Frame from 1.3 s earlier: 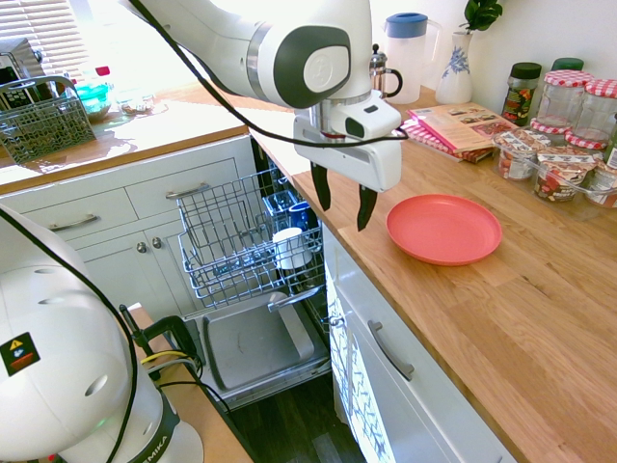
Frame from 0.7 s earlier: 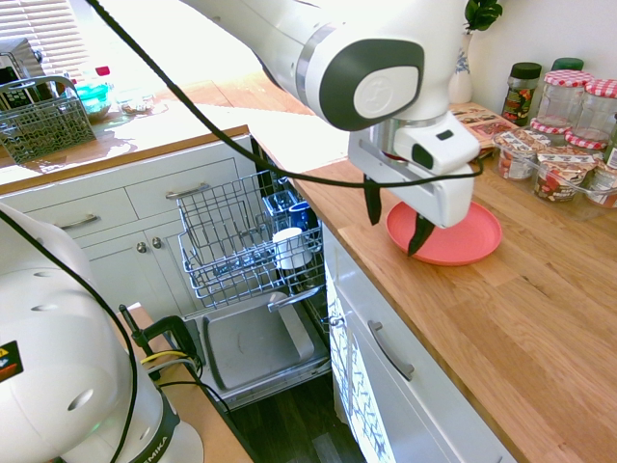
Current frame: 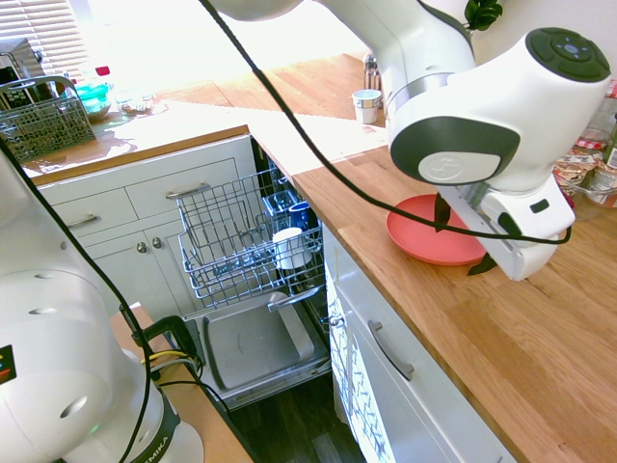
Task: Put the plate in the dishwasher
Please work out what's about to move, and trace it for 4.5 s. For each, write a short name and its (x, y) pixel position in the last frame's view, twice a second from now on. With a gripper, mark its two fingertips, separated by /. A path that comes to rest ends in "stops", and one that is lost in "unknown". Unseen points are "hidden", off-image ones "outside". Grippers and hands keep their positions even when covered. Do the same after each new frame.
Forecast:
red plastic plate: (444, 229) (444, 229) (443, 227) (437, 226) (401, 197) (322, 134) (256, 146) (226, 203) (220, 222) (217, 220)
robot gripper: (438, 231)/(469, 275) (443, 233)/(472, 277) (447, 243)/(464, 271) (450, 251)/(457, 265) (426, 212)/(430, 220) (348, 123)/(353, 130) (267, 120)/(273, 122) (229, 177)/(234, 175) (220, 193)/(225, 191) (211, 187)/(216, 184)

